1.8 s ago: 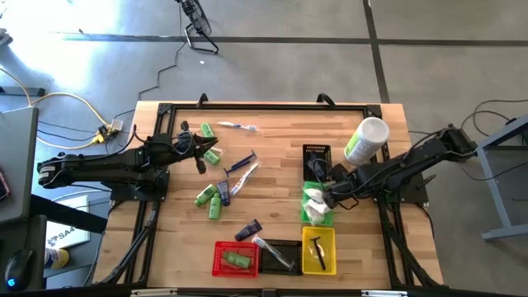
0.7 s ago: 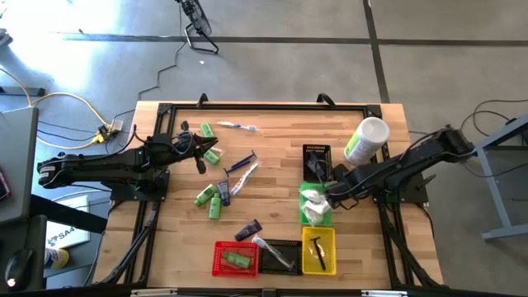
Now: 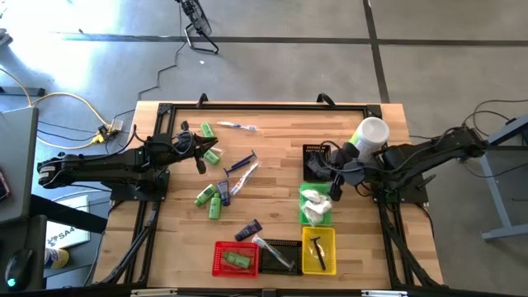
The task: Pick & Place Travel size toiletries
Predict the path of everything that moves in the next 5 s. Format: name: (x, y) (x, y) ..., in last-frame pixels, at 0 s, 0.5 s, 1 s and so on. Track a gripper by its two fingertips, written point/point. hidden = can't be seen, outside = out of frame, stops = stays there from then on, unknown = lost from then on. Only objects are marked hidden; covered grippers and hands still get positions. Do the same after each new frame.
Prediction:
robot's left gripper: (218, 139)/(218, 140) (217, 138)/(218, 139) (217, 137)/(218, 139) (218, 136)/(219, 137) (228, 136)/(229, 138) (233, 131)/(234, 132) (230, 125)/(231, 126) (233, 107)/(233, 109) (237, 101)/(238, 102) (231, 106)/(234, 112) (224, 115)/(228, 125)
robot's right gripper: (320, 171)/(320, 171) (321, 166)/(321, 166) (331, 151)/(331, 151) stops

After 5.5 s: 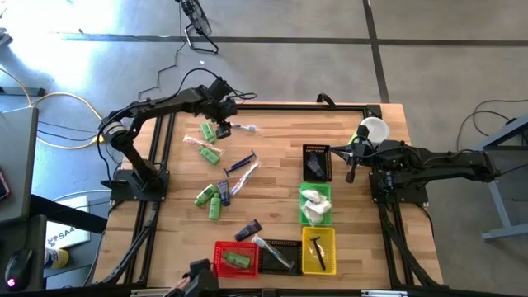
wrapped blue and white toothbrush: (238, 126) (238, 126) (238, 126) (238, 128) (238, 128) (238, 127) (236, 130) (249, 131) (262, 133) (279, 142) (272, 150)
robot's left gripper: (230, 117)/(232, 127) (234, 121)/(236, 131) (233, 122)/(235, 132) (233, 125)/(234, 132) (233, 127)/(233, 130) (232, 128)/(233, 129) (230, 130)/(230, 132) (240, 123)/(240, 124) (260, 135)/(260, 137) (275, 144)/(275, 146) (268, 154)/(268, 156)

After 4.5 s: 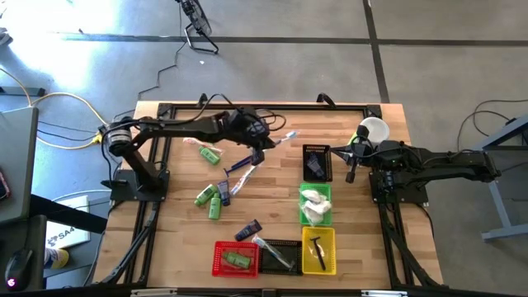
wrapped blue and white toothbrush: (279, 142) (272, 150) (258, 148) (251, 146) (252, 147) (253, 153) (255, 158) (258, 167) (268, 184) (276, 215) (280, 250)
robot's left gripper: (275, 144)/(275, 146) (268, 154)/(268, 156) (255, 149)/(255, 151) (254, 149)/(254, 150) (254, 148)/(254, 150) (256, 155)/(256, 157) (256, 162)/(256, 164) (257, 171)/(257, 173) (262, 185)/(262, 187) (269, 216)/(268, 218) (272, 251)/(271, 253)
robot's right gripper: (330, 149)/(330, 149) (329, 149)/(329, 149) (311, 153)/(311, 153) (292, 149)/(292, 149) (282, 148)/(283, 145) (265, 155)/(268, 145) (263, 163)/(264, 152) (288, 156)/(290, 147) (314, 136)/(315, 134) (317, 139)/(318, 137) (318, 140)/(319, 138)

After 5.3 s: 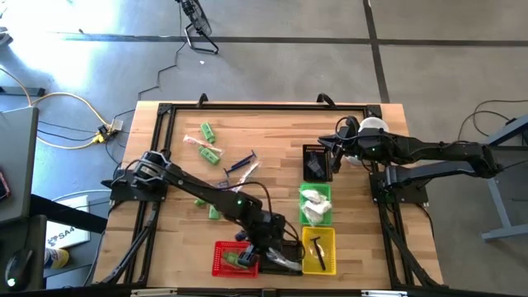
wrapped blue and white toothbrush: (281, 258) (283, 238) (285, 220) (289, 211) (291, 213) (293, 222) (294, 230) (294, 238) (294, 245) (294, 245) (292, 250)
robot's left gripper: (268, 255)/(267, 257) (269, 240)/(268, 241) (278, 215)/(278, 216) (282, 205)/(281, 206) (282, 211)/(281, 213) (280, 220)/(280, 222) (283, 228)/(284, 230) (277, 241)/(277, 243) (276, 242)/(276, 244) (276, 239)/(276, 240) (276, 248)/(275, 249)

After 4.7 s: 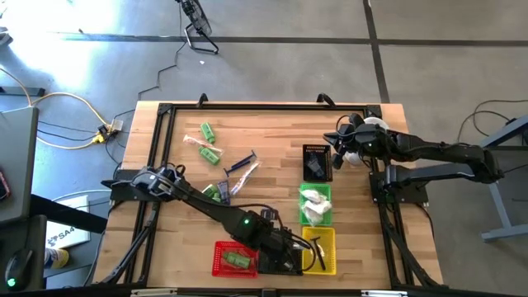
wrapped blue and white toothbrush: (293, 246) (291, 253) (286, 257) stops
robot's left gripper: (276, 242)/(276, 244) (275, 251)/(275, 253) (276, 250)/(275, 257) (275, 242)/(275, 250) (292, 230)/(292, 230) (308, 230)/(308, 230) (305, 224)/(305, 224) (287, 212)/(287, 212) (263, 190)/(263, 190) (241, 171)/(241, 171) (217, 163)/(217, 163)
robot's right gripper: (323, 137)/(324, 135) (324, 136)/(324, 134) (324, 136)/(324, 135) (323, 137)/(324, 136) (321, 144)/(322, 143) (321, 144)/(322, 143) (322, 145)/(323, 143) (321, 146)/(322, 145) (319, 153)/(319, 151) (316, 160)/(316, 158) (302, 171)/(303, 170)

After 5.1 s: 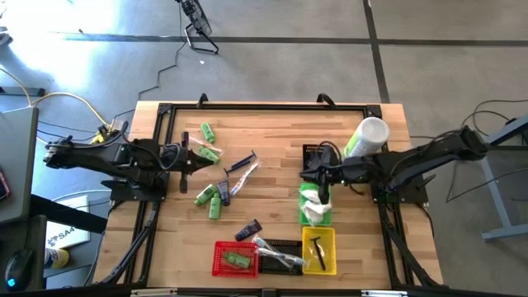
robot's right gripper: (300, 175)/(300, 174) (297, 197)/(297, 197) (295, 217)/(295, 217) (307, 245)/(307, 245) (313, 255)/(313, 255) (304, 264)/(304, 264) (291, 254)/(291, 254) (286, 251)/(286, 251) (286, 256)/(287, 247) (283, 261)/(284, 249) (286, 262)/(287, 251)

